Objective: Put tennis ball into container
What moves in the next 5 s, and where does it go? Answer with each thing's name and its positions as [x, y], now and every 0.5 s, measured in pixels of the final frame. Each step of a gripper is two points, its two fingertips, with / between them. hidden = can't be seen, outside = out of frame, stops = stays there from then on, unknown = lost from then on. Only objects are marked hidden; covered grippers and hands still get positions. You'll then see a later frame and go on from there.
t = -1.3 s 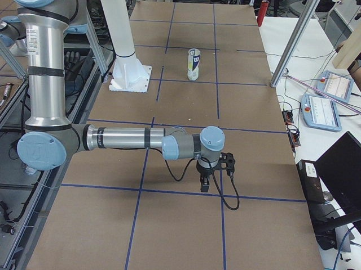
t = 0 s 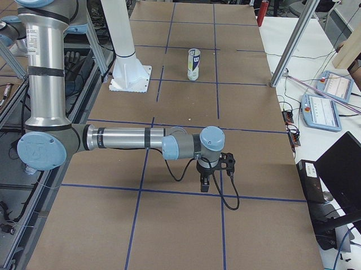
yellow tennis ball: hidden hidden hidden hidden hidden hidden hidden [202, 24] [200, 32] [197, 41] [195, 49]
left gripper: outside outside [202, 41]/[202, 36] [198, 50]/[199, 45] [196, 55]/[197, 50] [195, 56]/[196, 52] [198, 45]/[198, 41] [202, 27]/[202, 23] [200, 35]/[199, 31] [198, 43]/[197, 38] [197, 47]/[196, 41]

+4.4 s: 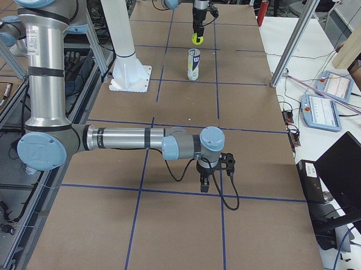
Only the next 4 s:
yellow tennis ball: [197, 39] [196, 47] [195, 53] [194, 55] stops
left gripper: [198, 42]/[197, 38] [197, 46]/[196, 40] [199, 45]/[198, 38] [206, 34]/[205, 28] [214, 22]/[213, 17] outside outside outside outside

